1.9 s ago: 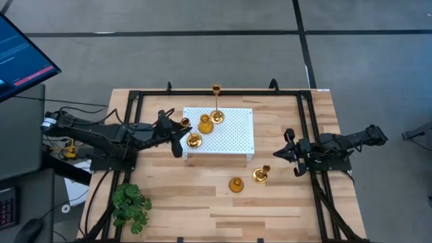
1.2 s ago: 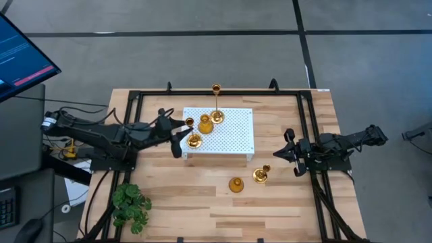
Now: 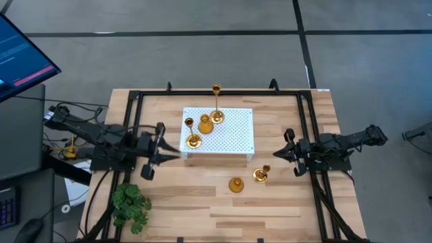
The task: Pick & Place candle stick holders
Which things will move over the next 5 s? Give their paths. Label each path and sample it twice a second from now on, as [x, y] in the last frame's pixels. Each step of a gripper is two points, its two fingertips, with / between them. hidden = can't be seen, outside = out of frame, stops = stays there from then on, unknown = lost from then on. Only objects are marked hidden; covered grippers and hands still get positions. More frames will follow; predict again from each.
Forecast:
short brass candlestick: [261, 174] [261, 174] [261, 174] [261, 174] [261, 174] [261, 174] [261, 174] [261, 174] [261, 182] [261, 195] [260, 207]
robot's left gripper: [181, 152]/[180, 156] [195, 173]/[195, 173] [195, 167]/[195, 167] [176, 173]/[176, 173] [178, 166]/[178, 167] stops
robot's right gripper: [274, 154]/[274, 154] [274, 154]/[274, 154] [274, 154]/[274, 154] [274, 147]/[274, 147] [274, 143]/[274, 143] [268, 146]/[268, 146] [263, 154]/[263, 154] [261, 164]/[261, 164] [259, 171]/[259, 171] [258, 189]/[258, 189] [257, 207]/[257, 207]

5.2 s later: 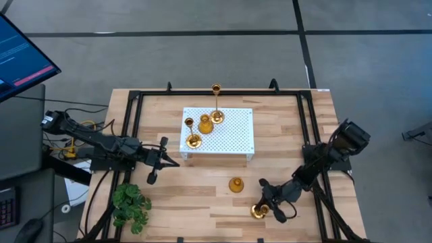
robot's right gripper: [255, 211]/[255, 211] [249, 194]/[249, 194] [245, 182]/[245, 181] [244, 186]/[245, 176] [241, 186]/[241, 175] [235, 188]/[235, 176] [235, 189]/[235, 178] stops

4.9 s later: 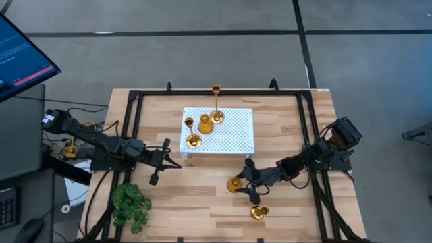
amber glass candle holder: [234, 185] [235, 186] [235, 187] [234, 188] [232, 181] [231, 172] [232, 144] [232, 131] [231, 126] stops
robot's right gripper: [234, 190]/[233, 180] [233, 189]/[232, 180] [233, 187]/[232, 181] [232, 187]/[232, 182] [226, 189]/[225, 182] [228, 177]/[227, 170] [230, 142]/[231, 136] [230, 125]/[232, 119] [227, 124]/[230, 118] [228, 126]/[232, 116] [241, 131]/[243, 120]

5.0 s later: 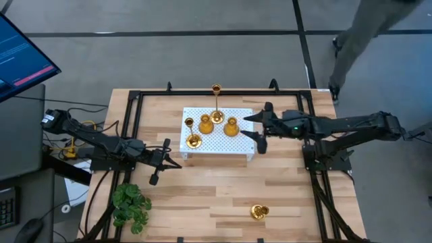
short brass candlestick: [259, 212] [259, 212] [259, 212] [259, 212] [259, 212] [258, 210] [256, 204] [253, 183] [251, 151] [244, 143] [241, 137]
robot's right gripper: [241, 131]/[243, 120] [253, 163]/[251, 150] [268, 188]/[265, 175] [272, 207]/[271, 195] [262, 220]/[261, 208] [257, 214]/[257, 209] [254, 206]/[254, 206] [251, 180]/[251, 180] [250, 149]/[250, 149] [242, 142]/[242, 142] [240, 136]/[240, 136]

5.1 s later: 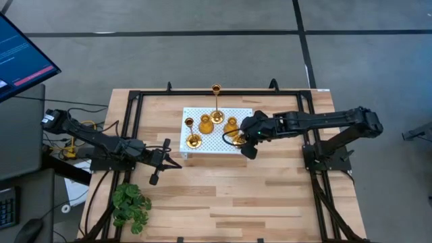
robot's right gripper: [240, 136]/[240, 136] [240, 138]/[240, 137] [242, 139]/[243, 136] [254, 147]/[255, 145] [258, 163]/[258, 162] [248, 178]/[248, 178] [248, 152]/[248, 152] [270, 143]/[270, 143] [277, 143]/[277, 143] [276, 147]/[276, 147] [274, 148]/[274, 148]

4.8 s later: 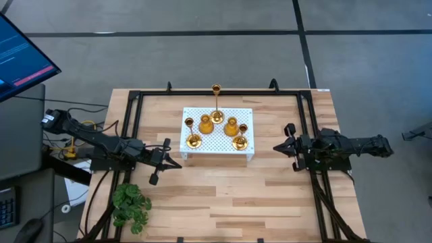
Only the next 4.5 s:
robot's left gripper: [182, 167]/[181, 168] [182, 167]/[182, 167] [178, 158]/[178, 158] [168, 160]/[168, 160] [167, 169]/[167, 169] [171, 164]/[171, 165] stops

